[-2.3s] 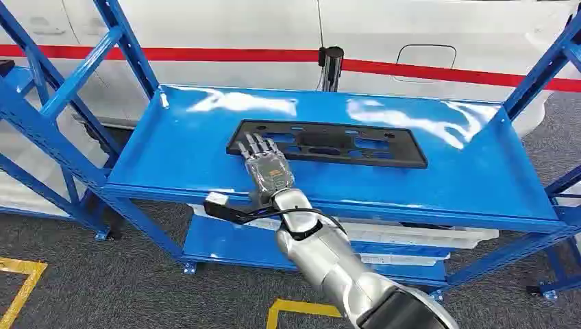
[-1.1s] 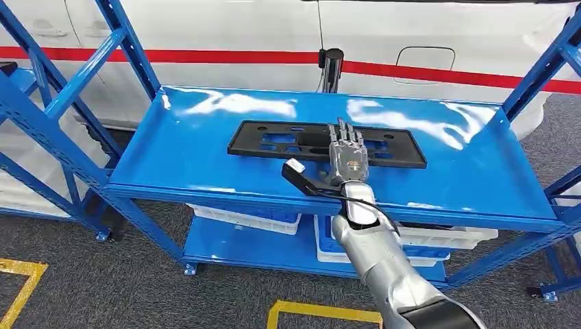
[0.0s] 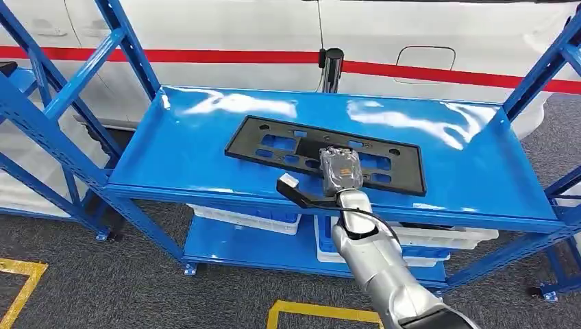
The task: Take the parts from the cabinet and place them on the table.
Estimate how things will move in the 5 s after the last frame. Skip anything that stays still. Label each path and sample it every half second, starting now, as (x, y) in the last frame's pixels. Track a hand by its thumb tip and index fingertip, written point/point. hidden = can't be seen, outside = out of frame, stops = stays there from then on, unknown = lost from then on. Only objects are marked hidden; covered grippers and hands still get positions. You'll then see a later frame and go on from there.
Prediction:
black license plate holder: (325, 155) (349, 122) (369, 103) (362, 103) (359, 105) (359, 105) (359, 105) (386, 103) (404, 99) (401, 97) (391, 105)
right robot hand: (324, 158)/(328, 149) (353, 147)/(359, 138) (379, 151)/(389, 138) (378, 155)/(385, 141) (378, 157)/(381, 144) (378, 157)/(381, 144) (378, 157)/(381, 144) (382, 150)/(398, 141) (386, 143)/(409, 138) (385, 142)/(408, 136) (381, 147)/(404, 139)

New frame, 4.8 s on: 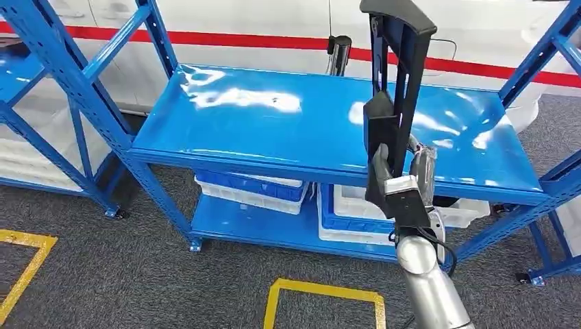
black license plate holder: (393, 100) (389, 113) (378, 111) (352, 103) (336, 96) (325, 88) (331, 84) (360, 88) (358, 76) (350, 79) (343, 82)
right robot hand: (382, 145)/(405, 137) (379, 149)/(402, 143) (379, 152)/(397, 142) (369, 145)/(375, 131) (356, 136)/(360, 121) (348, 128)/(351, 112) (344, 129)/(343, 111) (365, 135)/(383, 125) (363, 125)/(381, 113) (355, 126)/(374, 114) (348, 127)/(368, 116)

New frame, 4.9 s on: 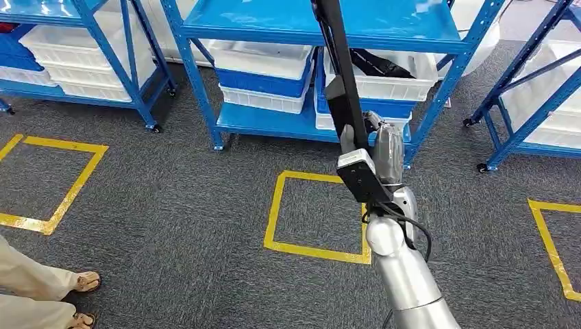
black license plate holder: (343, 82) (344, 84) (344, 83) (345, 85) (348, 90) (351, 95) (358, 99) (364, 102) (361, 99) (356, 93) (350, 88)
right robot hand: (348, 126)/(368, 115) (350, 130)/(368, 119) (350, 128)/(368, 116) (352, 129)/(369, 117) (355, 134)/(371, 123) (358, 139)/(374, 128) (365, 143)/(380, 132) (372, 147)/(387, 136) (370, 147)/(385, 134) (367, 145)/(380, 131) (363, 143)/(375, 127)

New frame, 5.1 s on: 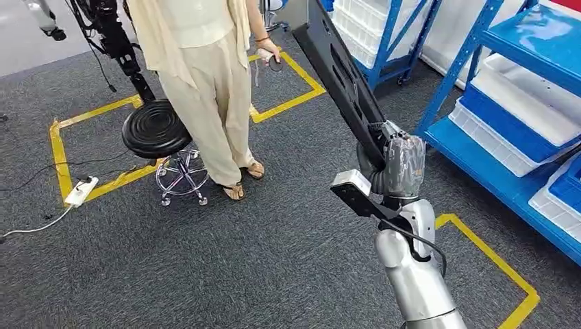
black license plate holder: (349, 87) (344, 91) (332, 88) (327, 86) (329, 86) (336, 91) (335, 90) (334, 90) stops
right robot hand: (362, 143)/(374, 126) (360, 147)/(371, 131) (352, 143)/(361, 126) (350, 139)/(358, 123) (350, 141)/(359, 124) (355, 146)/(366, 130) (355, 143)/(365, 128) (354, 142)/(364, 125) (350, 140)/(360, 124) (350, 142)/(360, 126) (350, 144)/(360, 130)

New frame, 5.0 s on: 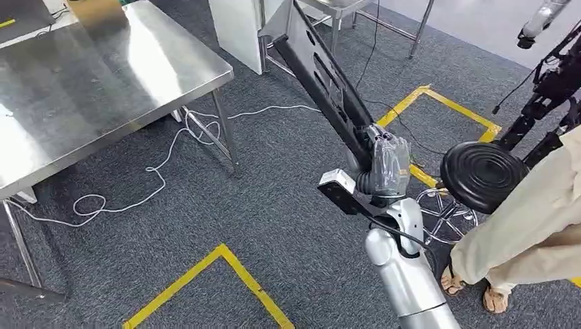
black license plate holder: (330, 91) (342, 100) (339, 99) (341, 104) (350, 108) (360, 106) (372, 97) (384, 88) (372, 81) (369, 78) (366, 75)
right robot hand: (350, 144)/(360, 130) (360, 153)/(370, 136) (358, 150)/(368, 134) (361, 154)/(369, 138) (368, 154)/(375, 139) (375, 148)/(382, 134) (385, 133)/(390, 119) (394, 118)/(399, 104) (383, 108)/(389, 94) (379, 102)/(383, 88) (376, 99)/(380, 84)

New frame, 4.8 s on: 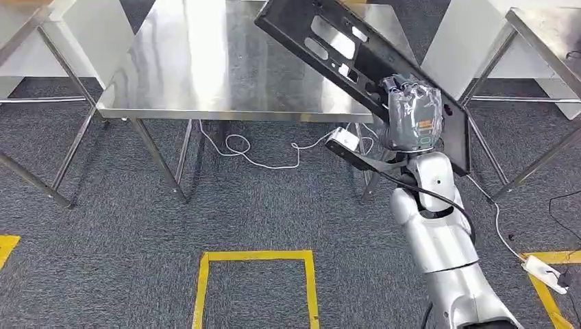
black license plate holder: (368, 72) (364, 79) (361, 83) (363, 85) (367, 86) (395, 92) (406, 95) (421, 99) (410, 106) (375, 127) (350, 144)
right robot hand: (378, 96)/(382, 82) (373, 102)/(378, 88) (370, 104)/(375, 90) (372, 105)/(376, 90) (373, 105)/(378, 91) (394, 104)/(399, 89) (400, 100)/(405, 86) (410, 101)/(416, 88) (401, 109)/(406, 96) (369, 130)/(373, 118) (345, 147)/(348, 135)

